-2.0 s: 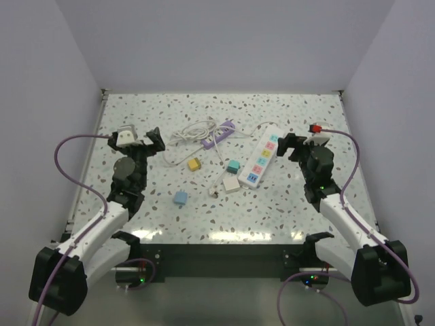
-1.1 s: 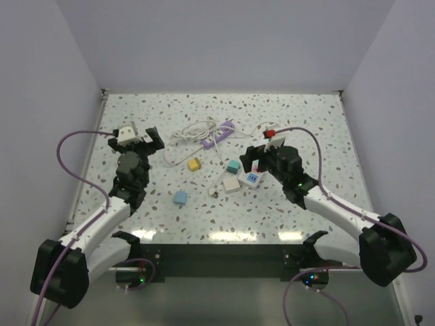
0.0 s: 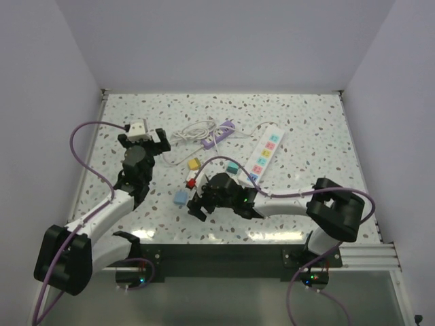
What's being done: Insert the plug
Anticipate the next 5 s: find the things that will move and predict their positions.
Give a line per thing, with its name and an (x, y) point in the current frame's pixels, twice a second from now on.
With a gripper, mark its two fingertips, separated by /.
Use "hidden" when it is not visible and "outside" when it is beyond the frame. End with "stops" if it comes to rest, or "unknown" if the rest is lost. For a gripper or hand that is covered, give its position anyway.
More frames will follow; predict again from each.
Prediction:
blue plug adapter: (180, 198) (180, 198) (180, 198) hidden hidden hidden (196, 175) (202, 168) (204, 170) (203, 172) (201, 175)
robot's left gripper: (138, 134)/(163, 131) (139, 134)/(164, 131) (140, 134)/(164, 131) (140, 134)/(165, 131) (140, 133)/(165, 131) (140, 133)/(165, 131) (147, 132)/(172, 133) (182, 141)/(198, 163) (197, 157)/(202, 186) (202, 158)/(205, 182) (206, 163)/(207, 182)
robot's right gripper: (189, 211)/(197, 193) (182, 212)/(188, 194) (177, 210)/(182, 193) (174, 206)/(178, 192) (175, 205)/(181, 188) (179, 199)/(183, 188) (195, 179)/(201, 170) (203, 170)/(204, 165) (207, 172)/(204, 168) (205, 177)/(202, 173) (205, 177)/(202, 173)

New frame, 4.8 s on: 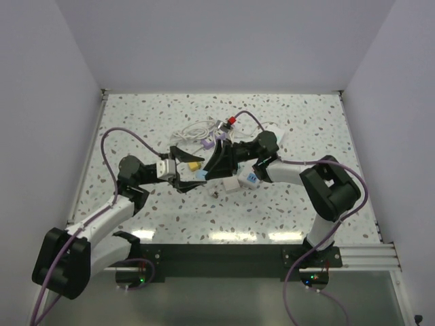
blue plug adapter: (201, 175) (201, 175) (203, 171) (203, 159) (199, 153) (201, 150) hidden hidden hidden hidden hidden
robot's left gripper: (204, 160)/(207, 182) (209, 167)/(209, 181) (210, 170)/(210, 179) (206, 154)/(209, 162) (203, 149)/(207, 155) (203, 148)/(208, 154) (205, 151)/(210, 157) (204, 153)/(208, 160) stops
robot's right gripper: (205, 177)/(202, 173) (206, 177)/(202, 173) (206, 175)/(203, 173) (209, 158)/(216, 148) (199, 162)/(214, 152) (207, 157)/(224, 146) (199, 154)/(215, 142) (195, 155)/(210, 145) (197, 156)/(200, 154) (197, 155)/(207, 148) (196, 159)/(209, 150)

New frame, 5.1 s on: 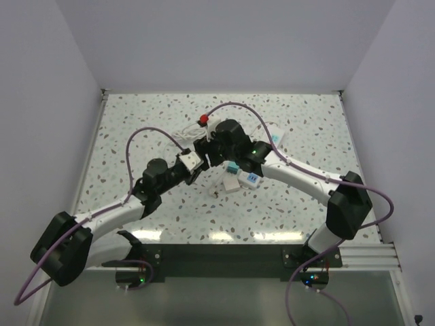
robot's left gripper: (202, 158)/(207, 164) (198, 162)/(203, 168) (198, 161)/(203, 167) (202, 150)/(210, 160) (207, 150)/(215, 162) (210, 151)/(217, 163) stops
robot's right gripper: (195, 162)/(207, 153) (193, 166)/(200, 161) (195, 163)/(202, 158) (215, 152)/(223, 148) (238, 152)/(248, 148) (251, 159)/(259, 153) (252, 163)/(259, 156) (251, 164)/(257, 157) (251, 164)/(256, 156) (254, 166)/(259, 159) (254, 166)/(259, 159)

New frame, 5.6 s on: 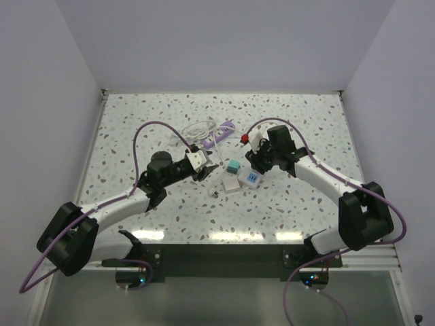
robot's left gripper: (212, 153)/(218, 165) (212, 153)/(218, 165) (212, 153)/(218, 165) (212, 154)/(218, 166) (212, 154)/(218, 166) (212, 154)/(218, 166) (212, 153)/(218, 165) (212, 153)/(218, 165) (215, 154)/(222, 168) (238, 172)/(243, 185) (246, 163)/(253, 174)

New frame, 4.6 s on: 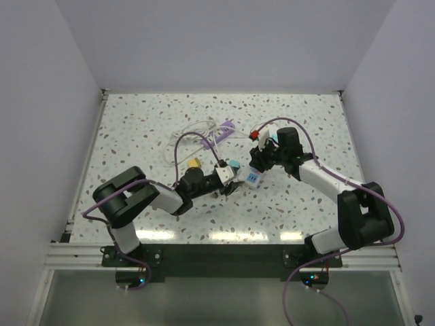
robot's left gripper: (239, 169)/(245, 181) (249, 161)/(256, 173) (255, 158)/(261, 168) (254, 157)/(262, 167) (250, 157)/(260, 166) (256, 160)/(262, 165) (258, 160)/(263, 165) (257, 159)/(262, 163) (254, 158)/(259, 162) (246, 155)/(252, 159) (247, 156)/(253, 160)
robot's right gripper: (251, 163)/(257, 156) (251, 163)/(257, 156) (251, 162)/(257, 156) (252, 161)/(258, 155) (252, 161)/(258, 155) (253, 161)/(259, 155) (254, 161)/(261, 155) (258, 158)/(273, 149) (266, 131)/(284, 129) (271, 128)/(288, 129) (272, 124)/(289, 126)

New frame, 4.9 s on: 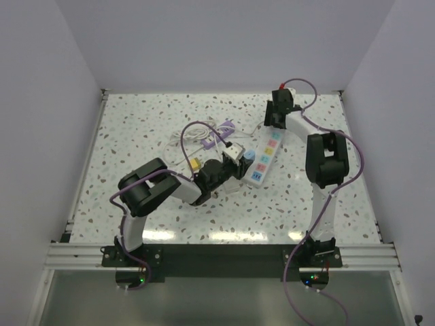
blue plug adapter: (249, 156) (249, 158) (249, 158) (247, 168) (245, 183) (243, 188) (244, 190) (245, 193) stops
white power strip with colored sockets: (265, 155) (265, 155) (262, 165) (258, 182) (257, 188) stops
robot's left gripper: (247, 156)/(252, 160) (247, 158)/(252, 162) (248, 158)/(253, 163) (242, 166)/(248, 170) (242, 182)/(248, 187) (241, 190)/(248, 194) (241, 193)/(247, 196) (244, 193)/(251, 196) stops
robot's right gripper: (271, 123)/(289, 126) (278, 121)/(296, 124) (283, 132)/(299, 134) (284, 152)/(300, 153) (286, 153)/(303, 156) (284, 153)/(302, 156) (284, 153)/(302, 156) (283, 153)/(301, 156) (285, 152)/(303, 156) (265, 159)/(284, 158) (249, 182)/(266, 177)

